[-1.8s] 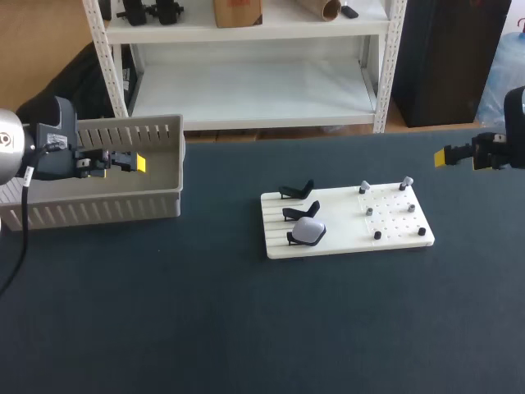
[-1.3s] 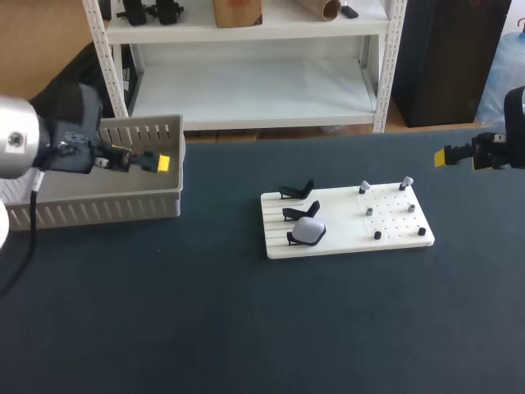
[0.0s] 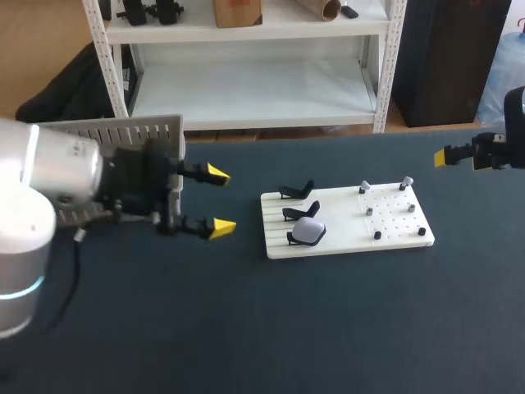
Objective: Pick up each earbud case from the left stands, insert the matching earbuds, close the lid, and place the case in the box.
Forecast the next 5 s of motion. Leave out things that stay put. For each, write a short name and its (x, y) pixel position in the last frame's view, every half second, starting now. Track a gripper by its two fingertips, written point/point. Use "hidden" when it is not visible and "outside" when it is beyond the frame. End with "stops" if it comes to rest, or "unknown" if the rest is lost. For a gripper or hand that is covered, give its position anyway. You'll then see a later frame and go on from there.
lavender earbud case: (308, 230) (308, 230) (308, 230) (308, 230) (308, 230) (308, 230) (308, 230) (307, 224) (306, 218) (309, 207) (320, 186)
robot's left gripper: (226, 181)/(231, 223) (265, 200)/(270, 239) (280, 205)/(285, 242) (280, 209)/(287, 243) (286, 212)/(294, 241) (294, 217)/(301, 242) (301, 224)/(306, 240) (303, 226)/(307, 241) (304, 230)/(307, 238) (300, 202)/(302, 211) (310, 161)/(311, 171)
robot's right gripper: (438, 161)/(474, 165) (438, 161)/(474, 165) (438, 161)/(474, 165) (438, 161)/(474, 165) (438, 161)/(474, 165) (438, 161)/(474, 165) (438, 161)/(474, 165) (438, 161)/(474, 165) (438, 161)/(474, 165) (438, 161)/(474, 165) (378, 175)/(415, 173)

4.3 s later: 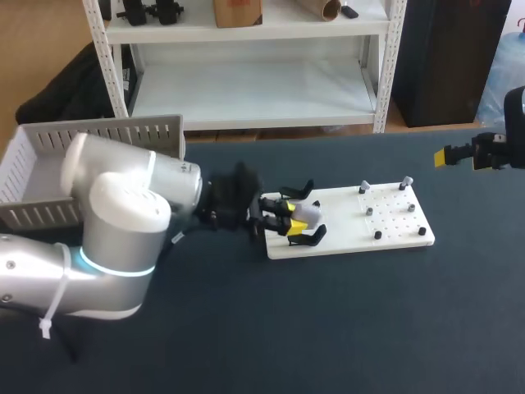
lavender earbud case: (305, 215) (315, 194) (326, 173) (334, 157) (334, 160) (334, 162) (314, 155) (298, 153) (294, 154) stops
robot's left gripper: (304, 220)/(305, 228) (301, 174)/(303, 183) (323, 155)/(325, 165) (331, 158)/(332, 167) (334, 161)/(334, 171) (333, 166)/(334, 176) (313, 159)/(314, 168) (297, 158)/(298, 167) stops
robot's right gripper: (438, 161)/(474, 165) (406, 171)/(442, 171) (359, 176)/(395, 172) (348, 174)/(385, 169) (345, 166)/(382, 162) (352, 156)/(389, 152) (387, 167)/(426, 155) (405, 179)/(445, 159) (403, 180)/(442, 152) (403, 190)/(438, 158) (412, 197)/(443, 165)

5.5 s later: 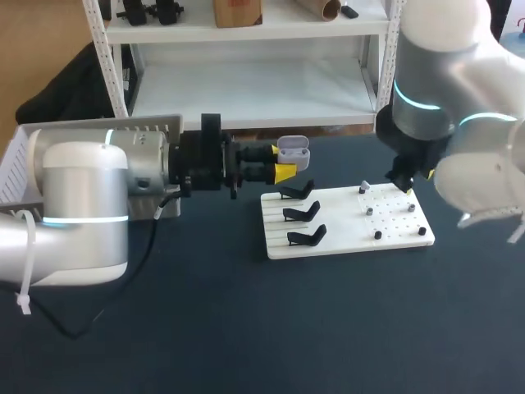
lavender earbud: (407, 182) (407, 182) hidden hidden hidden hidden hidden (409, 160) (399, 156) (380, 149) (362, 142)
robot's right gripper: (409, 190)/(426, 175) (405, 187)/(421, 176) (409, 188)/(423, 177) (408, 191)/(421, 180) (408, 190)/(418, 182) (409, 187)/(415, 183) (412, 179)/(418, 175) (408, 164)/(416, 161) (407, 164)/(415, 160) (382, 149)/(392, 147) (360, 145)/(370, 147)

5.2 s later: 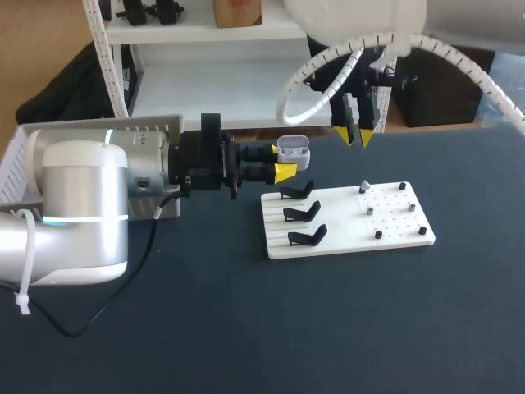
lavender earbud: (355, 139) (331, 140) (307, 141) (298, 143) (297, 146) (297, 148) (296, 147) (297, 150) (299, 151) stops
robot's right gripper: (356, 142)/(367, 143) (343, 146)/(352, 148) (304, 139)/(312, 144) (294, 143)/(302, 147) (296, 148)/(303, 153) (297, 147)/(304, 152) (297, 146)/(304, 151) (297, 149)/(304, 153) (297, 153)/(304, 157) (295, 151)/(304, 157) (292, 136)/(302, 142)

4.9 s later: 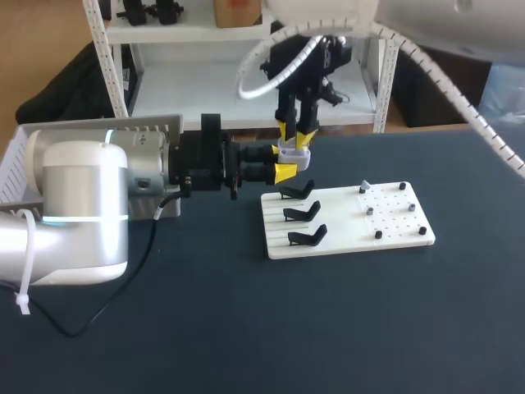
robot's right gripper: (292, 143)/(301, 149) (313, 118)/(325, 123) (321, 120)/(366, 137) (332, 114)/(386, 137) (357, 138)/(407, 157) (353, 155)/(400, 171) (351, 156)/(397, 171) (356, 175)/(401, 191) (357, 182)/(382, 191) (358, 187)/(376, 194) (359, 188)/(374, 194)

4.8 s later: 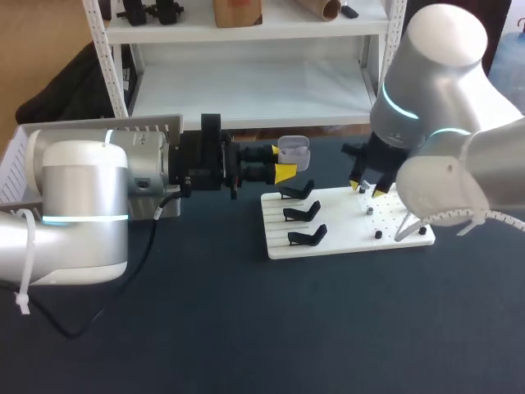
lavender earbud: (364, 186) (364, 186) (366, 182) (373, 165) (377, 140) (363, 123) (361, 121) (333, 128) (313, 137) (298, 145) (293, 150)
robot's right gripper: (359, 188)/(374, 194) (360, 188)/(372, 193) (363, 188)/(370, 190) (369, 167)/(378, 169) (372, 142)/(381, 140) (354, 119)/(363, 117) (356, 120)/(365, 119) (332, 125)/(341, 122) (302, 142)/(311, 139) (288, 147)/(297, 144) (288, 149)/(296, 145)

